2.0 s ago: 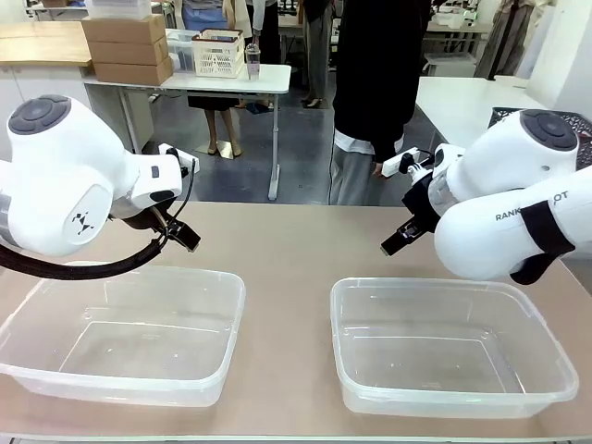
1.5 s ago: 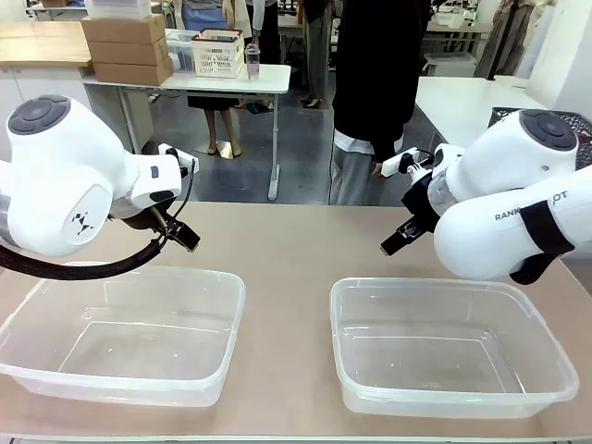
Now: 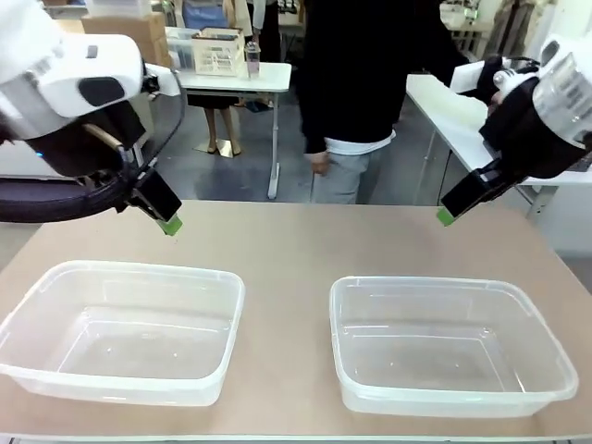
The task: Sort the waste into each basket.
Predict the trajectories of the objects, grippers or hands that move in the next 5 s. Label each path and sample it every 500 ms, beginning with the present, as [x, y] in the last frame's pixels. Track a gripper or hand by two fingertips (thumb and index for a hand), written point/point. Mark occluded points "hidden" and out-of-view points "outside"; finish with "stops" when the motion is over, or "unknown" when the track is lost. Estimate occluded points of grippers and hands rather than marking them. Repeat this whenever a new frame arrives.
dark gray woven basket: [549, 142] [532, 176] [514, 210] [503, 230] stops
hand on the left: [327, 171]/[322, 177] [318, 182]/[313, 187] [309, 192]/[303, 198] [317, 200]/[311, 207] [345, 203]/[338, 211] outside outside outside outside outside outside
hand on the right: [491, 111]/[500, 111] [499, 143]/[512, 141] [507, 175]/[524, 171] [516, 183]/[538, 186] [523, 165]/[549, 183] [521, 181]/[542, 194] [519, 196]/[535, 206] [518, 209]/[529, 216] outside outside outside
robot's left gripper: [174, 228]/[129, 207] [41, 122]/[48, 153] outside outside outside outside outside outside stops
robot's right gripper: [487, 200]/[444, 217] outside outside outside outside [321, 256]/[266, 211] [278, 308]/[213, 283] [229, 354]/[159, 344] [262, 351]/[201, 352] [268, 345]/[210, 343] [267, 338]/[212, 332]

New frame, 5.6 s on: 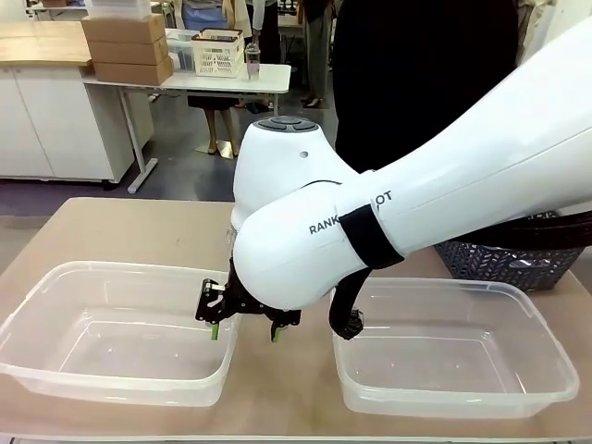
clear plastic bin: [122, 333] [122, 333] [122, 333] [122, 333] [122, 333] [122, 333] [122, 333] [122, 330] [128, 295] [133, 267] [155, 266]
crushed black can: hidden hidden hidden hidden hidden hidden hidden hidden hidden [508, 190] [496, 202]
hand on the right: outside outside outside outside outside outside outside outside outside [491, 170]/[498, 178] [479, 189]/[515, 201]
robot's left gripper: outside [2, 302]/outside [50, 306]/[16, 305] [44, 306]/[10, 304] [57, 329]/[20, 323] [43, 329]/[37, 328] [45, 325]/[32, 324] [41, 323]/[38, 323] [32, 298]/[29, 298] [36, 277]/[33, 277] [60, 269]/[57, 270]
robot's right gripper: [270, 337]/[215, 332] [270, 337]/[215, 331] [270, 337]/[215, 331] [270, 337]/[215, 331] [269, 337]/[215, 332] [262, 342]/[219, 340] [242, 338]/[228, 337] [236, 337]/[232, 336] [256, 289]/[252, 289] [265, 250]/[261, 250] [286, 256]/[281, 256]

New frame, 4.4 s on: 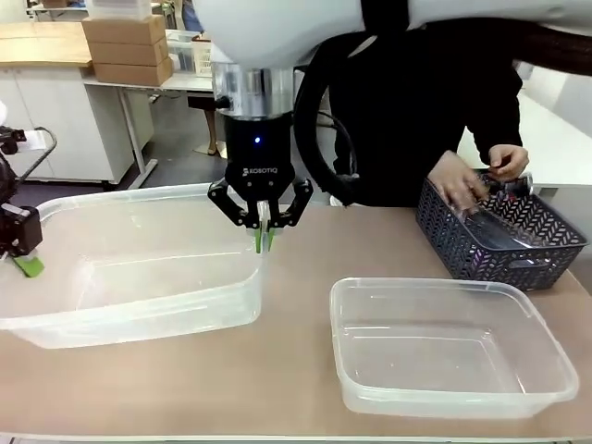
clear plastic bin: [132, 266] [135, 271] [234, 246] [297, 231] [304, 232] stops
crushed black can: [510, 187] [500, 203] [480, 200] [468, 198] hidden hidden [321, 92] [307, 158] [292, 224] stops
crushed red can: hidden hidden hidden hidden hidden [460, 206] [460, 206] hidden hidden [368, 138] [289, 230]
hand on the left: [487, 195]/[475, 211] [487, 203]/[475, 220] [476, 191]/[467, 207] [470, 183]/[462, 199] outside outside [314, 103]/[303, 124] [337, 113]/[328, 132] [367, 119]/[364, 137] [364, 129]/[365, 150] [321, 159]/[319, 187]
hand on the right: [494, 166]/[492, 173] [481, 190]/[520, 199] [473, 187]/[496, 208] [473, 182]/[476, 216] [482, 175]/[465, 223] outside [470, 214]/[488, 200] [467, 216]/[486, 217] [464, 218]/[484, 235] outside outside
robot's left gripper: [34, 275]/[31, 275] [47, 275]/[44, 276] [140, 231]/[137, 232] [204, 219]/[201, 220] [205, 225]/[202, 226] stops
robot's right gripper: [267, 245]/[262, 245] [273, 258]/[268, 258] [357, 236]/[352, 235] [417, 231]/[413, 231] stops

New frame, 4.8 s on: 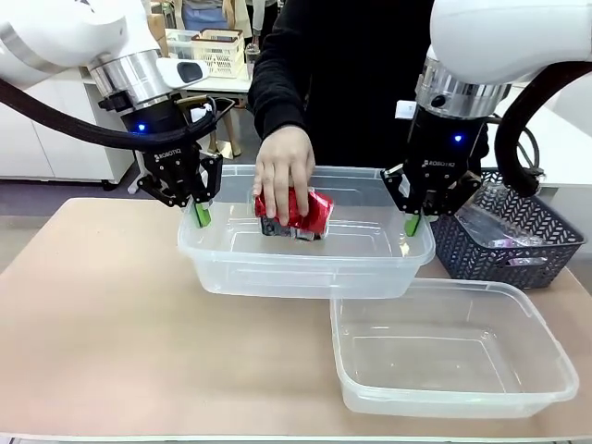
clear plastic bin: [306, 230] [306, 230] [306, 230] [306, 230] [306, 230] [305, 230] [301, 222] [288, 192] [289, 193] [290, 192] [292, 189]
crushed black can: [292, 224] [303, 225] [305, 225] [305, 225] [308, 224] [307, 224] [304, 218] [295, 191] [297, 191] [297, 190] [300, 186]
crushed red can: [294, 209] [281, 262] [278, 273] [278, 273] [278, 273] [278, 272] [275, 262] [267, 221] [270, 222] [271, 220] [274, 216]
crushed red can: hidden hidden hidden [296, 191] [268, 236] [256, 240] [255, 232] [252, 197] [254, 199] stops
hand on the left: [311, 180]/[303, 215] [335, 128]/[344, 144] [330, 140]/[328, 160] [316, 168]/[299, 197] [299, 176]/[286, 191] [270, 153]/[270, 178] [236, 135]/[250, 182] [229, 137]/[252, 183] stops
hand on the right: outside [467, 166]/[474, 175] outside outside [475, 142]/[471, 156] [440, 138]/[431, 167] [387, 135]/[371, 182] [356, 149]/[339, 192] [357, 148]/[339, 193] [357, 146]/[341, 191] [358, 143]/[344, 189]
robot's left gripper: [207, 223]/[204, 224] [207, 223]/[204, 224] [207, 223]/[204, 224] [207, 223]/[204, 224] [207, 223]/[204, 224] [207, 223]/[204, 224] [207, 212]/[204, 213] [211, 182]/[208, 182] [212, 183]/[210, 184] [213, 183]/[210, 184] [228, 175]/[196, 181]
robot's right gripper: [415, 231]/[411, 231] [415, 231]/[411, 231] [415, 231]/[411, 231] [415, 231]/[411, 231] [415, 231]/[411, 231] [415, 231]/[411, 231] [405, 225]/[401, 225] [376, 198]/[373, 198] [376, 195]/[373, 195] [377, 195]/[373, 195] [412, 169]/[375, 166]

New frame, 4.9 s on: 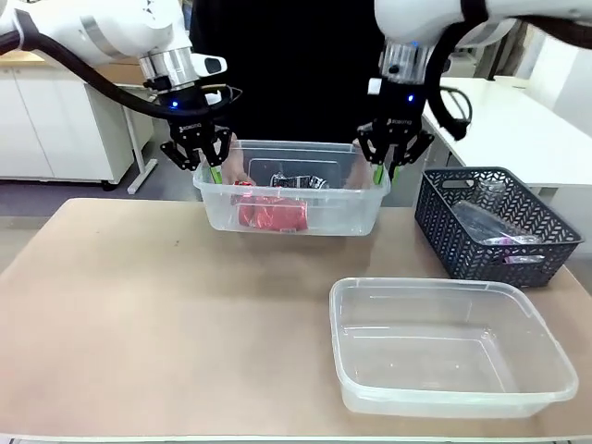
clear plastic bin: [291, 188] [294, 193] [292, 194] [288, 193] [284, 192] [272, 186] [224, 163] [155, 166] [78, 221] stops
crushed black can: [300, 185] [300, 191] [297, 193] [294, 192] [291, 190] [279, 183] [228, 158] [155, 162] [95, 224] [95, 227] [95, 228]
crushed red can: [273, 214] [277, 224] [274, 225] [271, 224] [267, 222] [255, 213] [206, 172] [138, 152] [88, 208] [83, 212] [81, 214]
crushed red can: [256, 194] [258, 200] [256, 201] [252, 200] [249, 198] [239, 190] [202, 155] [159, 146] [109, 203] stops
hand on the left: [233, 137]/[255, 184] [234, 140]/[255, 186] [232, 138]/[255, 187] [228, 137]/[252, 186] [225, 135]/[248, 184] [207, 134]/[228, 178] [144, 131]/[155, 156] [116, 136]/[118, 160] [79, 167]/[70, 198] outside outside
hand on the right: [358, 142]/[345, 188] [357, 147]/[341, 193] [355, 149]/[339, 193] [351, 147]/[336, 192] [347, 146]/[332, 191] [338, 141]/[326, 189] [312, 126]/[313, 186] outside [310, 167]/[316, 180] outside outside
robot's left gripper: [229, 175]/[193, 182] [229, 159]/[189, 167] [222, 156]/[179, 166] [223, 157]/[179, 167] [223, 154]/[178, 163] [226, 210]/[170, 215] [291, 235]/[238, 241] [320, 242]/[270, 260] [363, 304]/[313, 317] [370, 313]/[318, 324] [369, 337]/[313, 342]
robot's right gripper: [409, 175]/[363, 172] [430, 163]/[385, 156] [422, 172]/[375, 163] [421, 172]/[374, 163] [429, 166]/[380, 156] outside/[541, 207] outside/[569, 247] outside/[558, 289] outside/[539, 317] [576, 310]/[521, 312] [551, 321]/[502, 320]

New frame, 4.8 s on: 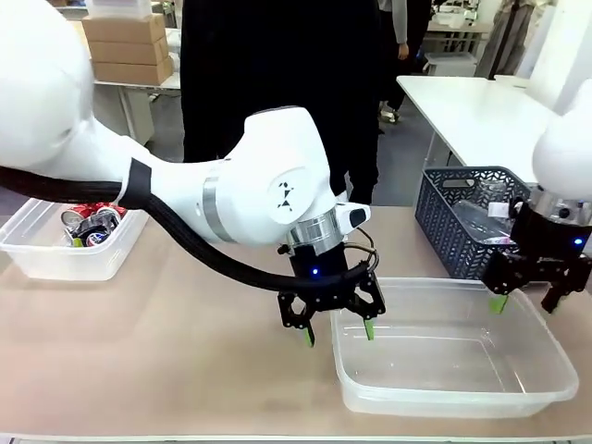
clear plastic bin: [447, 348] [447, 348] [447, 348] [448, 347] [450, 346] [429, 330] [400, 307] [365, 280] [345, 266] [271, 243] [261, 245]
clear plastic bottle: [493, 228] [493, 228] [493, 228] [493, 230] [493, 231] [487, 226] [484, 223] [489, 226] [490, 228] [484, 220] [469, 214]
hand on the left: outside outside [498, 222]/[484, 241] [497, 219]/[486, 240] [497, 216]/[487, 240] [499, 199]/[484, 219] [496, 183]/[485, 203] outside outside [503, 215]/[505, 233] [470, 197]/[467, 210]
hand on the right: outside [386, 141]/[386, 154] [475, 176]/[505, 203] [475, 179]/[505, 208] [475, 183]/[505, 213] [482, 182]/[507, 207] [490, 179]/[510, 202] [505, 182]/[525, 206] [510, 205]/[529, 232] [494, 186]/[513, 209] [483, 210]/[528, 222]
robot's left gripper: [374, 335]/[319, 341] [364, 331]/[309, 338] [342, 337]/[334, 338] [347, 333]/[330, 335] [343, 332]/[339, 333] [329, 317]/[325, 317] [263, 273]/[260, 274] [228, 251]/[225, 252] [233, 262]/[230, 263] [172, 227]/[168, 228] [166, 233]/[162, 234]
robot's right gripper: [547, 312]/[497, 310] [569, 327]/[518, 329] [551, 334]/[535, 335] [545, 339]/[539, 339] [540, 339]/[537, 339] [546, 345]/[543, 345] [507, 290]/[503, 289] [459, 252]/[456, 251] [460, 252]/[456, 252] [388, 239]/[384, 238] [370, 235]/[367, 234]

